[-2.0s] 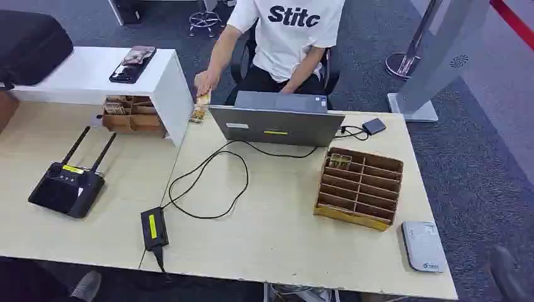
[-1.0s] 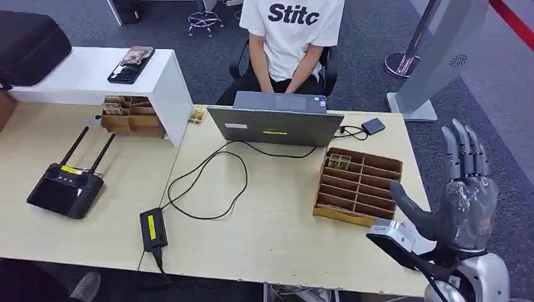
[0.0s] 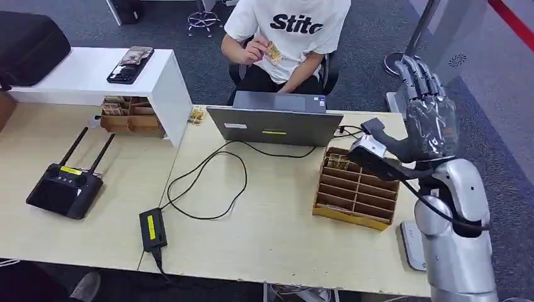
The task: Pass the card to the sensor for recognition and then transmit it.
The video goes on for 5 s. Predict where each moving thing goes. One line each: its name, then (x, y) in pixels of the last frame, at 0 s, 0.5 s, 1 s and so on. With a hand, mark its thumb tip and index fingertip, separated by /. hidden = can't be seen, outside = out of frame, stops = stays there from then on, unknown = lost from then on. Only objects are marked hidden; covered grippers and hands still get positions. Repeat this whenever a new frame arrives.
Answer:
yellow printed card: (273, 53) (287, 43) (314, 56) (340, 70) (367, 83) (371, 76) (371, 62) (373, 59) (393, 72) (441, 103) (465, 108)
five-fingered robot hand: (368, 123)/(398, 63) (365, 102)/(387, 36) (364, 97)/(384, 33) (363, 93)/(380, 30) (361, 88)/(376, 27) (365, 80)/(373, 35) (374, 66)/(380, 56) (375, 66)/(384, 57) (397, 79)/(405, 68) (451, 110)/(459, 97) (476, 116)/(487, 102)
human hand on the left: (265, 50)/(270, 45) (275, 38)/(281, 34) (302, 50)/(308, 47) (329, 63)/(336, 60) (355, 75)/(363, 73) (350, 70)/(358, 65) (352, 65)/(362, 60) (324, 72)/(331, 71) (285, 84)/(285, 91) (277, 91)/(275, 98) (277, 91)/(275, 98)

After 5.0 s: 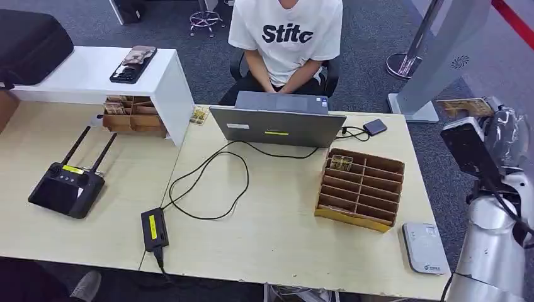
yellow printed card: (465, 108) (466, 108) (471, 114) (488, 149) (501, 199) (505, 212) (490, 220) (466, 232) (456, 233) (437, 243) (436, 242)
five-fingered robot hand: (476, 116)/(487, 102) (477, 116)/(488, 102) (480, 122)/(493, 109) (485, 155)/(506, 147) (494, 207)/(515, 201) (496, 219)/(518, 215) (483, 227)/(503, 222) (461, 238)/(479, 231) (451, 239)/(470, 234) (435, 249)/(450, 241) (434, 248)/(449, 240)

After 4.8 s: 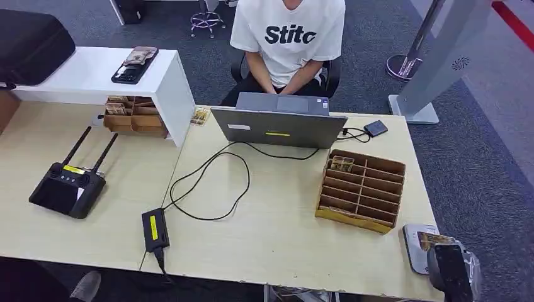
yellow printed card: (436, 242) (436, 241) (444, 231) (460, 210) (433, 143) (375, 45) (376, 52) (373, 61) (360, 63) (248, 101) (201, 115)
five-fingered robot hand: (434, 248)/(449, 240) (433, 247)/(448, 240) (441, 236)/(457, 230) (456, 215)/(476, 210) (431, 148)/(447, 140) (376, 53)/(386, 40) (377, 61)/(385, 46) (375, 70)/(382, 54) (368, 78)/(377, 39) (361, 68)/(377, 12) (367, 93)/(396, 23)
human hand on the left: (279, 92)/(277, 98) (278, 92)/(276, 99) (278, 92)/(277, 99) (279, 92)/(278, 99) (288, 75)/(291, 81) (302, 45)/(312, 52) (334, 44)/(341, 55) (354, 63)/(358, 71) (349, 62)/(351, 71) (245, 93)/(242, 96) (203, 105)/(197, 106)

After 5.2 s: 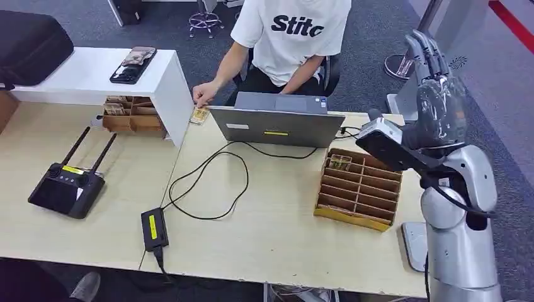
tan printed card: (336, 209) (336, 209) (336, 209) (336, 209) (336, 209) (336, 209) (336, 209) (340, 211) (346, 215) stops
five-fingered robot hand: (373, 112)/(409, 37) (387, 148)/(439, 80) (394, 190)/(455, 128) (388, 204)/(444, 144) (370, 212)/(411, 154) (349, 221)/(381, 163) (341, 224)/(370, 167) (338, 225)/(363, 171) (335, 226)/(355, 175) (335, 226)/(350, 179) (342, 223)/(357, 176)
human hand on the left: (202, 104)/(197, 107) (209, 108)/(201, 112) (204, 121)/(195, 128) (208, 122)/(199, 128) (209, 121)/(199, 126) (209, 121)/(199, 125) (209, 109)/(201, 115) (217, 102)/(209, 108) (229, 101)/(221, 106) (240, 100)/(231, 104) (240, 100)/(232, 104)
human hand on the right: (279, 95)/(276, 102) (279, 95)/(276, 102) (279, 95)/(276, 102) (279, 95)/(276, 102) (279, 95)/(276, 102) (279, 94)/(277, 101) (286, 79)/(280, 85) (309, 92)/(308, 101) (342, 128)/(352, 139) (368, 156)/(386, 170) (369, 155)/(386, 169)

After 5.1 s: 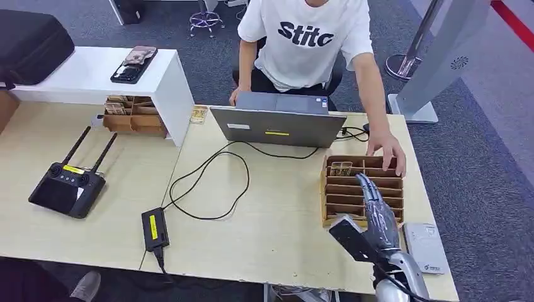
tan printed card: (349, 217) (349, 217) (349, 217) (349, 217) (349, 217) (349, 217) (349, 217) (349, 217) (350, 216) (352, 215) (357, 202)
five-fingered robot hand: (344, 223)/(358, 175) (354, 223)/(371, 175) (355, 230)/(374, 180) (356, 238)/(376, 185) (350, 237)/(368, 186) (345, 238)/(356, 189) (341, 239)/(351, 191) (344, 234)/(355, 186) (352, 223)/(357, 200) (357, 218)/(358, 209) (365, 204)/(364, 196)
human hand on the left: (240, 100)/(232, 104) (240, 100)/(232, 104) (240, 100)/(232, 104) (240, 100)/(232, 104) (254, 97)/(247, 103) (290, 88)/(286, 98) (294, 91)/(287, 103) (285, 81)/(282, 91) (259, 88)/(252, 94) (247, 93)/(237, 98) (247, 93)/(237, 98)

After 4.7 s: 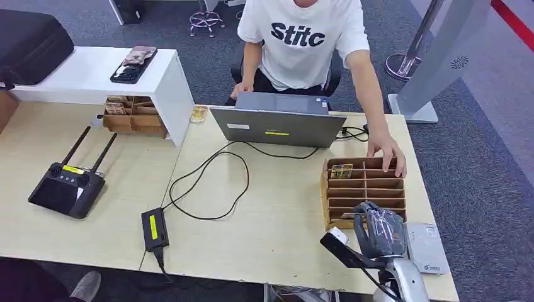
tan printed card: (353, 215) (360, 194) (369, 167) (374, 128) (364, 98) (287, 82) (215, 97) (198, 113) hidden hidden (199, 113)
five-fingered robot hand: (358, 218)/(358, 209) (369, 194)/(368, 186) (382, 167)/(380, 159) (385, 126)/(382, 118) (371, 95)/(367, 86) (357, 105)/(366, 63) (357, 108)/(379, 39) (377, 122)/(428, 57) (408, 156)/(507, 108) (454, 196)/(533, 172) outside
human hand on the left: (247, 93)/(237, 98) (247, 93)/(236, 98) (247, 93)/(236, 98) (246, 93)/(235, 98) (246, 93)/(234, 98) (249, 84)/(242, 91) (248, 84)/(242, 88) (243, 86)/(236, 89) (239, 81)/(231, 86) (238, 77)/(229, 83) (227, 76)/(219, 83)
human hand on the right: (370, 157)/(385, 171) (372, 149)/(394, 163) (370, 133)/(390, 146) (364, 108)/(363, 116) (358, 94)/(345, 99) (291, 78)/(286, 86) (221, 89)/(217, 95) (204, 108)/(197, 105) (202, 117)/(194, 110) (199, 120)/(191, 117) (231, 73)/(228, 67)

